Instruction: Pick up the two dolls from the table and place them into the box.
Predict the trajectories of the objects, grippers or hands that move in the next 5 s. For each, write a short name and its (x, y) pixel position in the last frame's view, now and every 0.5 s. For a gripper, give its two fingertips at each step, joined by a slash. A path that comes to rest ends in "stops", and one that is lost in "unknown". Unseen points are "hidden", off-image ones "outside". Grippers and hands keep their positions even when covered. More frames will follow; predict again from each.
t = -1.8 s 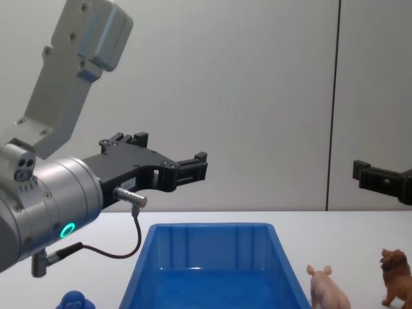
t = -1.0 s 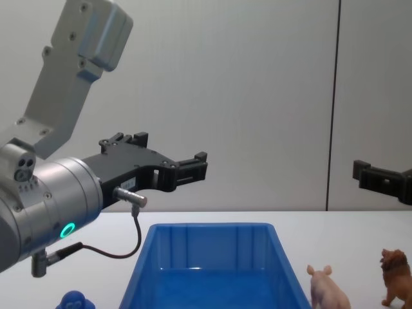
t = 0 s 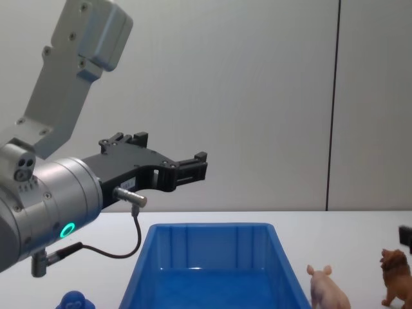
brown toy lion: (402, 283) (402, 283) (402, 283) (402, 282) (399, 262) (366, 215) (298, 207) (220, 265) (189, 288) stops
right gripper: (404, 235)/(411, 221) (403, 269)/(411, 253) (402, 299)/(411, 281) (406, 307)/(411, 293) (400, 287)/(411, 277) (366, 240)/(389, 231) (309, 209)/(338, 201) (257, 214)/(293, 203) (260, 214)/(303, 201) (298, 234)/(344, 221) (313, 281)/(361, 265)

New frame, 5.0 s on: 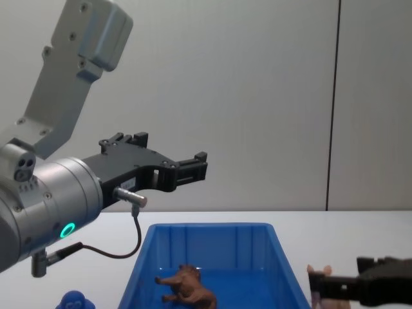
pink toy pig: (328, 293) (328, 293) (326, 291) (326, 268) (308, 215) (270, 210) (218, 293) (220, 297) stops
left gripper: (142, 140)/(202, 161) (142, 140)/(202, 161) (142, 140)/(202, 161) (142, 140)/(202, 161) (142, 140)/(202, 161) (142, 140)/(202, 161) (142, 140)/(202, 161) (142, 140)/(202, 161) (108, 161)/(167, 185) (73, 182)/(133, 209) (33, 235)/(93, 263)
right gripper: (313, 281)/(361, 265) (313, 301)/(355, 291) (318, 308)/(350, 300) (323, 284)/(351, 276) (305, 231)/(333, 222) (265, 206)/(291, 195) (246, 211)/(291, 198) (291, 214)/(337, 199) (305, 217)/(351, 201) (319, 220)/(366, 203) (321, 220)/(367, 203)

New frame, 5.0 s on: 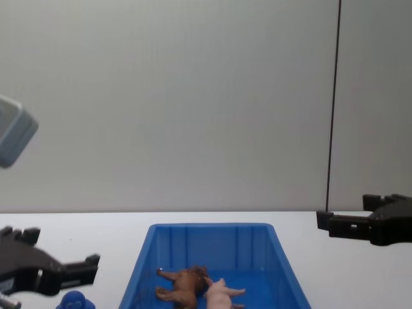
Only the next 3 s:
blue toy monkey: (75, 304) (75, 304) (76, 304) (79, 289) (82, 263) (136, 201) (169, 276)
left gripper: (33, 235)/(93, 263) (36, 275)/(94, 303) (51, 288)/(100, 307) (61, 280)/(101, 294) (70, 256)/(100, 268) (124, 196)/(153, 209) (191, 171)/(235, 200)

